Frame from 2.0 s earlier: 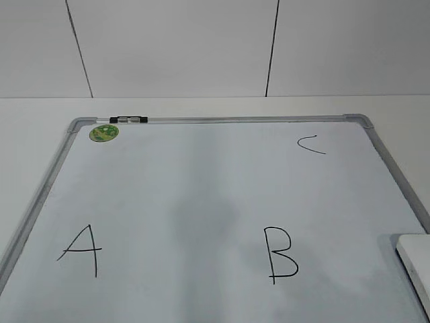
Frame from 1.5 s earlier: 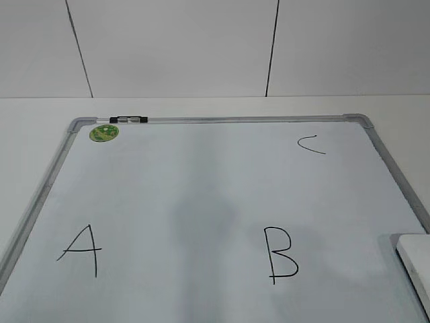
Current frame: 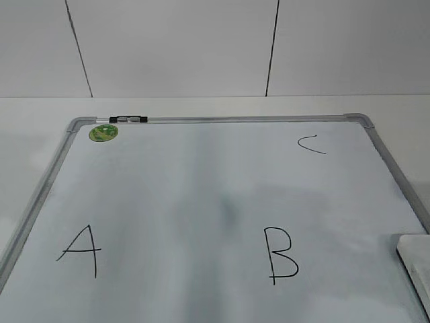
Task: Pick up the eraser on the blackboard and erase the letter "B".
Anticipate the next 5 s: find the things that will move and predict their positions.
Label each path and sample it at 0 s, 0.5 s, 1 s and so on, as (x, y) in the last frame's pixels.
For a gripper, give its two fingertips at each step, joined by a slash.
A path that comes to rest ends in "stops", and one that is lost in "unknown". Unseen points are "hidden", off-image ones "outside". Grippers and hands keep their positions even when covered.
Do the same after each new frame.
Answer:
robot's left gripper: outside outside (7, 178)/(24, 177) (24, 192)/(39, 191) (30, 197)/(45, 197) (36, 197)/(41, 197) (40, 197)/(41, 196) stops
robot's right gripper: outside outside outside outside outside outside outside outside outside (426, 282)/outside (416, 286)/outside

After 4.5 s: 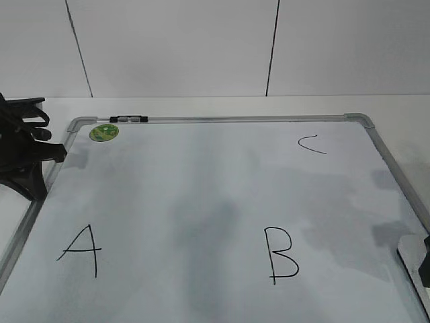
white eraser: (429, 277) (429, 277) (429, 277) (429, 274) (429, 258) (400, 244) (338, 252) (315, 244) (289, 252) (258, 270) (300, 241)
robot's right gripper: (425, 282)/outside (415, 286)/outside (413, 294)/outside (419, 299)/outside (426, 272)/outside (376, 248)/(415, 241) (302, 256)/(337, 243) (293, 255)/(326, 242) (269, 265)/(301, 250) (228, 300)/(261, 276) (273, 254)/(307, 241)

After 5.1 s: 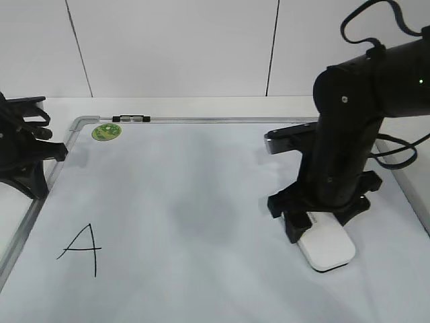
white eraser: (316, 230) (296, 246) (266, 264) (287, 246) (345, 213) (374, 210) (398, 206) (400, 188) (400, 192) stops
robot's right gripper: (294, 242)/(328, 231) (303, 246)/(336, 230) (223, 308)/(255, 278) (260, 258)/(293, 241) (325, 220)/(360, 212) (352, 217)/(388, 211) (377, 213)/(415, 209) (377, 193)/(414, 189) (377, 195)/(413, 193) stops

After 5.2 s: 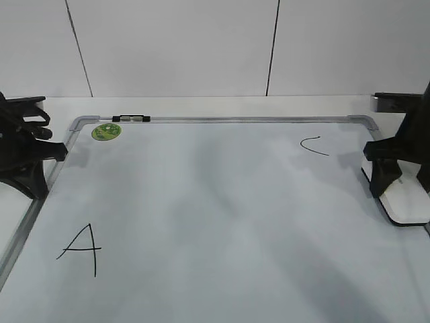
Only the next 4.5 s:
robot's left gripper: (42, 196)/(43, 196) (42, 195)/(43, 195) (41, 196)/(43, 195) (29, 194)/(45, 193) outside/(8, 157) outside outside outside stops
robot's right gripper: (374, 194)/(409, 193) (374, 190)/(413, 190) (374, 131)/(414, 135) (403, 75)/outside outside outside outside outside outside outside

